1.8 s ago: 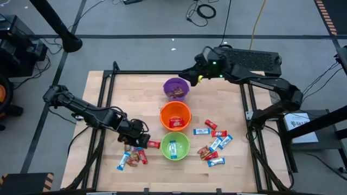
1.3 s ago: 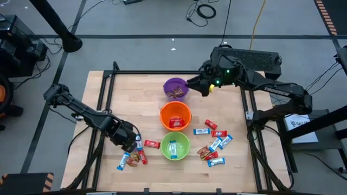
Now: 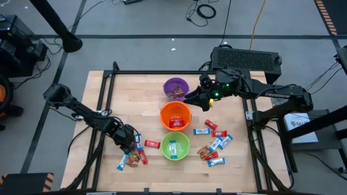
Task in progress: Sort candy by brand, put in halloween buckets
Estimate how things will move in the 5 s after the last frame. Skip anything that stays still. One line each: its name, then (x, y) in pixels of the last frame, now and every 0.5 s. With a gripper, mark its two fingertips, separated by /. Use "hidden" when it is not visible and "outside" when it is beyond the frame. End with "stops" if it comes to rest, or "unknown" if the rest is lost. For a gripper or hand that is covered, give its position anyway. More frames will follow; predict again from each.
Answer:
brown wrapped candy: (131, 149) (132, 151) (140, 113) (131, 92) (123, 70) (138, 66) (159, 67) (169, 74) (173, 86) (175, 93) (175, 93)
robot's left gripper: (125, 146)/(127, 149) (131, 151)/(131, 151) (140, 117)/(140, 117) (122, 111)/(122, 111) (128, 75)/(128, 75) (134, 73)/(134, 73) (153, 65)/(154, 65) (174, 85)/(174, 85) (172, 86)/(175, 87) (159, 81)/(162, 83) (149, 101)/(152, 104)
robot's right gripper: (184, 101)/(185, 97) (184, 100)/(185, 96) (184, 96)/(185, 92) (184, 95)/(185, 91) (184, 96)/(186, 91) (186, 94)/(187, 90) (197, 85)/(198, 80) (204, 88)/(206, 84) (207, 93)/(209, 88) (217, 102)/(221, 98) (215, 120)/(220, 117)

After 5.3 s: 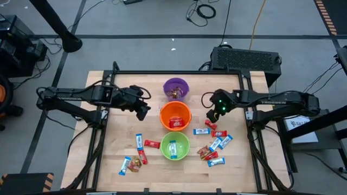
red candy bar: (211, 125) (211, 125) hidden hidden hidden (198, 121) (195, 111) (189, 108) (179, 111) (177, 117) (178, 117)
robot's left gripper: (148, 104)/(151, 108) (147, 104)/(150, 107) (147, 103)/(150, 106) (147, 103)/(150, 106) (146, 103)/(149, 107) (147, 103)/(150, 106) (147, 103)/(151, 106) (147, 103)/(151, 106) (146, 108)/(149, 111) (135, 124)/(139, 126) (132, 142)/(138, 143)
robot's right gripper: (207, 117)/(211, 114) (209, 124)/(211, 120) (208, 126)/(211, 123) (209, 125)/(209, 125) (203, 126)/(203, 126) (201, 110)/(200, 110) (203, 97)/(203, 97) (190, 104)/(190, 104) (180, 109)/(180, 109) (178, 114)/(180, 110) (186, 103)/(187, 100)

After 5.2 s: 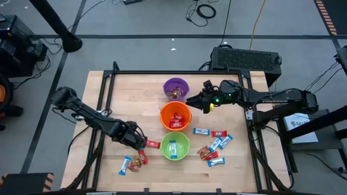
blue and white candy bar: (139, 141) (139, 141) hidden (143, 140) (147, 137) (140, 117) (125, 106) (139, 92) (163, 98) (177, 121) (181, 138)
robot's left gripper: (133, 142)/(138, 143) (136, 143)/(141, 144) (137, 145)/(139, 146) (140, 145)/(141, 146) (145, 144)/(145, 144) (143, 117)/(143, 117) (120, 114)/(120, 114) (140, 100)/(140, 100) (166, 101)/(166, 101) (175, 128)/(175, 128) (181, 144)/(181, 144)
robot's right gripper: (186, 103)/(187, 100) (186, 107)/(187, 104) (186, 108)/(187, 105) (186, 108)/(187, 105) (186, 108)/(187, 105) (186, 106)/(187, 103) (187, 104)/(187, 101) (189, 108)/(188, 105) (191, 110)/(189, 107) (196, 106)/(193, 105) (206, 99)/(204, 98)

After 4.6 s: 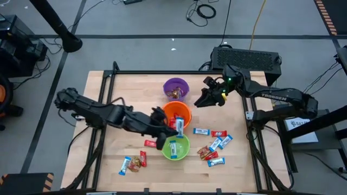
blue and white candy bar: (179, 127) (182, 141) (178, 149) stops
robot's left gripper: (178, 133)/(178, 133) (180, 146)/(180, 146) (170, 141)/(173, 143) (180, 141)/(183, 143) (172, 133)/(174, 137) (165, 128)/(167, 133) (162, 128)/(164, 132) stops
robot's right gripper: (197, 105)/(195, 104) (209, 97)/(207, 95) (217, 101)/(216, 99) (223, 115)/(224, 111) (220, 129)/(223, 125) (229, 134)/(234, 131) (226, 139)/(226, 132) (225, 142)/(223, 135) (226, 142)/(224, 138) stops

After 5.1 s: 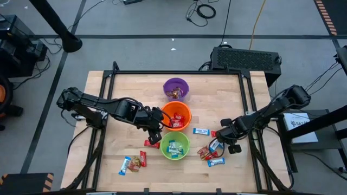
blue and white candy bar: (224, 142) (220, 145) (210, 141) (214, 102) (216, 97) (214, 76) (213, 65) (196, 110) (187, 133) (178, 141) (176, 143)
robot's left gripper: (160, 126)/(162, 131) (160, 126)/(162, 131) (160, 127)/(162, 131) (162, 112)/(163, 117) (156, 105)/(158, 109) (156, 108)/(158, 112) (155, 108)/(157, 112) (153, 108)/(155, 113) (152, 108)/(154, 113) (151, 105)/(154, 110) (151, 105)/(154, 109)
robot's right gripper: (226, 141)/(226, 139) (223, 145)/(223, 145) (211, 138)/(211, 138) (210, 97)/(210, 97) (215, 97)/(215, 97) (212, 80)/(212, 80) (217, 62)/(217, 62) (195, 114)/(195, 114) (189, 132)/(189, 132) (181, 140)/(181, 140) (180, 141)/(180, 140)

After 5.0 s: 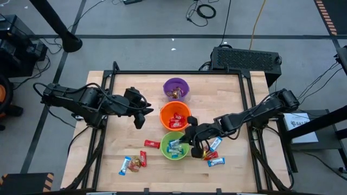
brown and red wrapped candy: (134, 164) (134, 164) (134, 164) (134, 164) (134, 164) (134, 165) (134, 167) (148, 128) (135, 75) (145, 80) (148, 82)
robot's left gripper: (151, 105)/(154, 109) (144, 127)/(146, 130) (123, 156)/(128, 159) (129, 158)/(133, 161) (131, 156)/(134, 159) (133, 159)/(136, 162) (133, 163)/(133, 163) (144, 125)/(144, 125) (129, 76)/(130, 76) (138, 76)/(138, 76) (142, 81)/(142, 81)
robot's right gripper: (180, 141)/(180, 140) (194, 137)/(194, 133) (210, 119)/(212, 114) (209, 120)/(211, 116) (209, 120)/(211, 116) (209, 120)/(211, 116) (209, 120)/(211, 116) (203, 121)/(205, 117) (199, 115)/(201, 111) stops

